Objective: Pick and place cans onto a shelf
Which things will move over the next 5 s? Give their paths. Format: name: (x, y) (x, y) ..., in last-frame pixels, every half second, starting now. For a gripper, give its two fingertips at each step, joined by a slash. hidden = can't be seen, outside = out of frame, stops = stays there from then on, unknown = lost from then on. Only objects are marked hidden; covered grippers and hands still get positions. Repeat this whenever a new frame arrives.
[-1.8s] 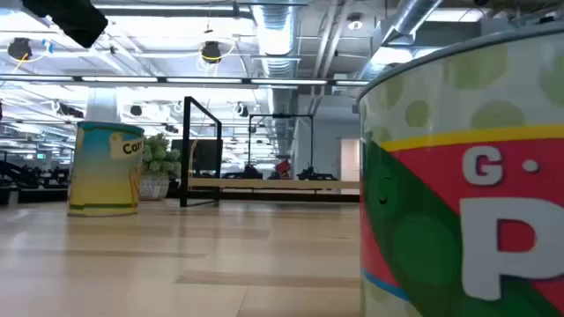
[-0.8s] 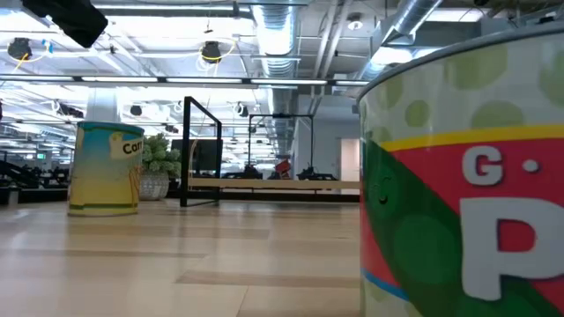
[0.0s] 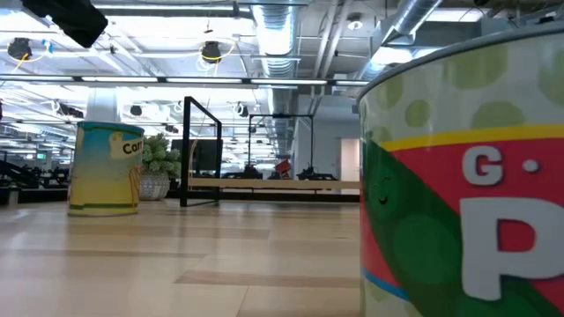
robot's left gripper: (103, 29)/(103, 29) (103, 29)/(103, 29) (108, 24)/(108, 24) (139, 12)/(139, 12) (194, 11)/(194, 11) (223, 7)/outside (207, 24)/(210, 16) (206, 26)/(210, 18) (205, 27)/(209, 20) (203, 31)/(207, 25) (201, 35)/(204, 29)
robot's right gripper: outside outside outside outside outside (377, 2)/(377, 10) (439, 64)/(442, 68) (490, 117)/(491, 117) (510, 165)/(508, 162) (497, 168)/(490, 161) (496, 175)/(489, 168)

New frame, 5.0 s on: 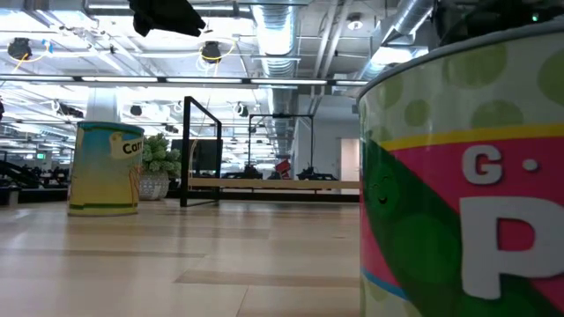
spicy black beans can: hidden hidden hidden hidden hidden (322, 108) (332, 143) (337, 160) (336, 164) stops
robot's right gripper: (496, 175)/(489, 168) (498, 180)/(492, 173) (491, 199)/(487, 190) (476, 185)/(476, 185) (386, 83)/(386, 83) (309, 110)/(309, 110) (333, 142)/(333, 142) (330, 148)/(330, 148) (327, 148)/(331, 149) (343, 103)/(348, 107) (370, 57)/(372, 64)

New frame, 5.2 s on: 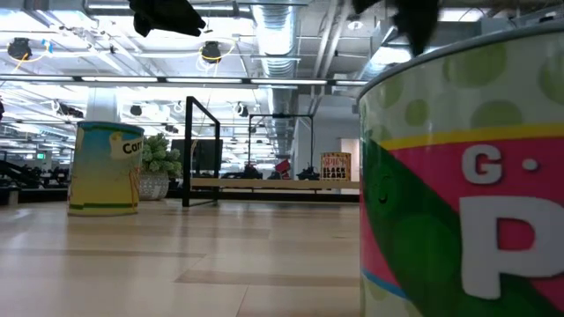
peaches can: hidden hidden hidden hidden hidden (309, 87) (289, 113) (270, 139) (263, 150) stops
robot's right gripper: (420, 63)/(420, 69) (558, 82)/outside (539, 131)/(556, 132) (521, 148)/(533, 150) (437, 112)/(437, 113) (317, 67)/(317, 67) (284, 96)/(284, 96) (271, 123)/(271, 123) (269, 127)/(272, 129) (279, 114)/(282, 116) (290, 117)/(293, 119)

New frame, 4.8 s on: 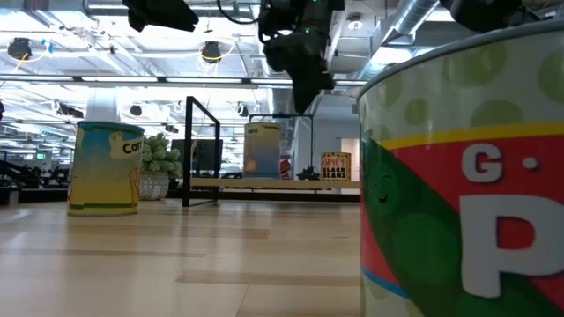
peaches can: (263, 151) (262, 151) (251, 152) (239, 154) stops
robot's left gripper: (195, 30)/(198, 24) (195, 30)/(198, 24) (195, 30)/(198, 24) (195, 30)/(198, 24) (195, 30)/(198, 24) (195, 30)/(198, 24) (195, 30)/(198, 24) (195, 30)/(197, 22) (137, 95)/(138, 87) (115, 125)/(114, 119) (112, 142)/(111, 139)
robot's right gripper: (300, 113)/(303, 115) (290, 139)/(293, 140) (264, 138)/(267, 139) (254, 132)/(258, 134) (239, 134)/(243, 137) (242, 135)/(246, 137) (245, 135)/(249, 137) (268, 118)/(273, 120) (330, 61)/(333, 63) (365, 29)/(368, 31) (374, 41)/(378, 42)

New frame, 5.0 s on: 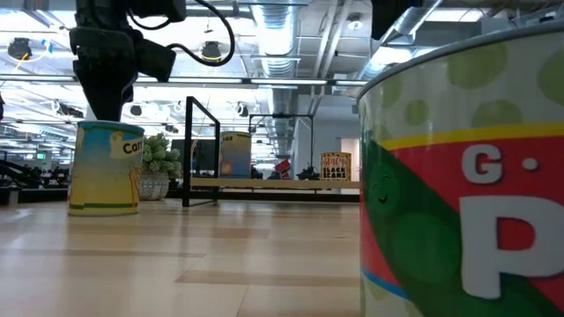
corn can: (106, 169) (148, 136) (190, 103) (223, 117) (226, 135) (226, 140) (226, 144) (226, 147) stops
robot's left gripper: (112, 142)/(111, 139) (107, 143)/(106, 143) (180, 78)/(180, 78) (232, 93)/(232, 93) (229, 108)/(229, 108) (232, 117)/(232, 117) (231, 117)/(231, 117) (230, 125)/(230, 125) (229, 127)/(229, 127) (240, 82)/(240, 79) (155, 49)/(153, 43)

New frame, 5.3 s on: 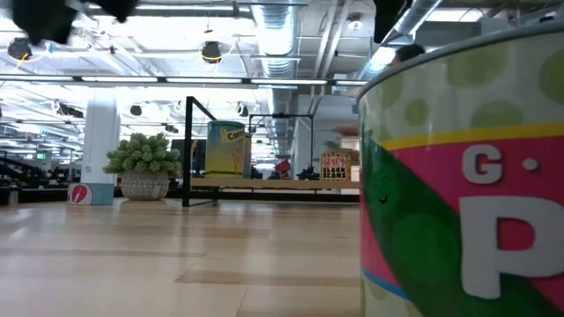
tomato can: hidden hidden hidden hidden hidden hidden (145, 109) (254, 92) (274, 99) (272, 122) (270, 146)
robot's left gripper: (34, 44)/(35, 37) outside outside outside outside outside (144, 96)/(144, 96) (238, 78)/(238, 78) (270, 84)/(270, 84) (281, 113)/(281, 113) (271, 127)/(271, 127)
robot's right gripper: (377, 45)/(378, 45) (377, 49)/(379, 49) (377, 49)/(379, 50) (377, 49)/(379, 50) (377, 49)/(379, 50) (378, 49)/(380, 50) (391, 26)/(394, 28) (407, 3)/(410, 5) stops

